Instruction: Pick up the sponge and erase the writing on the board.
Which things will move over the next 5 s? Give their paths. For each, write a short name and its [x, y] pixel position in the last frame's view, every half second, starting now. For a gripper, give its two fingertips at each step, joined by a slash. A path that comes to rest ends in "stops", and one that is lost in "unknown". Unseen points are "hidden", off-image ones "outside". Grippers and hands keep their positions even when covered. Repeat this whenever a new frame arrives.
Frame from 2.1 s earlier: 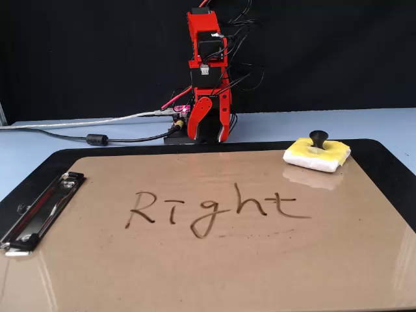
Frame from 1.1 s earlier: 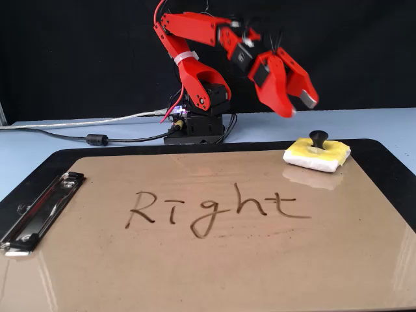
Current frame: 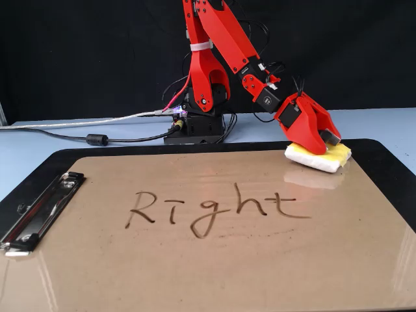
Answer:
yellow and white sponge with black knob: [318, 154] [308, 148] [164, 138] [148, 168] [120, 201] [144, 196] [154, 198] [157, 216] [173, 212] [181, 209] [207, 174]
red robot gripper: [324, 153]/[338, 142] [310, 146]/[323, 137] [153, 138]/[175, 142] [135, 166]/[153, 171] [98, 200]/[115, 205] [125, 190]/[144, 194] [136, 194]/[154, 198] [138, 214]/[157, 217] [155, 211]/[175, 213] [164, 211]/[185, 213] [196, 176]/[213, 176]

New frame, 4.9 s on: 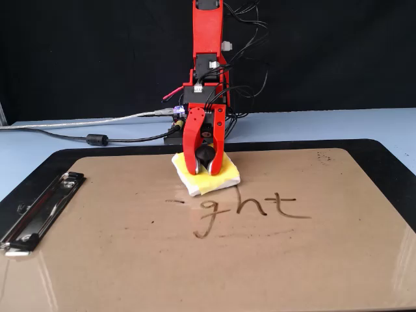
yellow and white sponge with black knob: [206, 171] [210, 186] [180, 189] [191, 194] [215, 200] [226, 192] [238, 184] [248, 195] [248, 187] [239, 168] [248, 176]
red robot gripper: [195, 173]/[212, 174] [198, 187]/[217, 187] [164, 188]/[181, 190] [176, 195]/[195, 196] [203, 202]/[223, 202] [217, 195]/[235, 195] [231, 188]/[247, 187] [244, 200]/[259, 199] [245, 192]/[259, 191] [236, 173]/[249, 171] [245, 181]/[259, 179]

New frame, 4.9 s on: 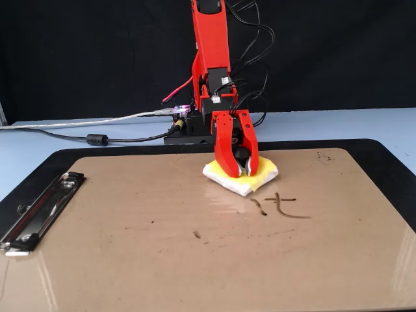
yellow and white sponge with black knob: [240, 172] [276, 196] [279, 185] [303, 198] [291, 209] [306, 207] [307, 198] [299, 186] [256, 181] [201, 191] [230, 178]
red robot gripper: [237, 177]/[251, 175] [278, 200]/[294, 196] [281, 188]/[296, 183] [308, 201]/[324, 196] [295, 214]/[311, 210] [311, 213]/[326, 209] [313, 205]/[328, 200] [307, 191]/[320, 185] [257, 185]/[271, 182] [189, 195]/[205, 196] [224, 181]/[241, 180]

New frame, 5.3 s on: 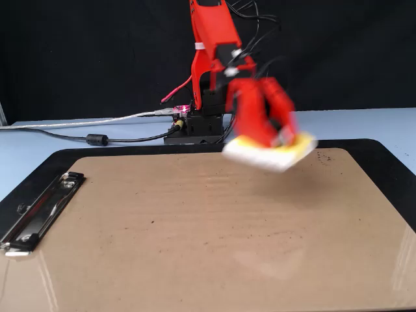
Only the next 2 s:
yellow and white sponge with black knob: [270, 147] [303, 150] [323, 151] stops
red robot gripper: [274, 146]/[291, 142] [298, 131]/[319, 121] [267, 127]/[292, 119] [195, 135]/[224, 136] [190, 136]/[220, 137]

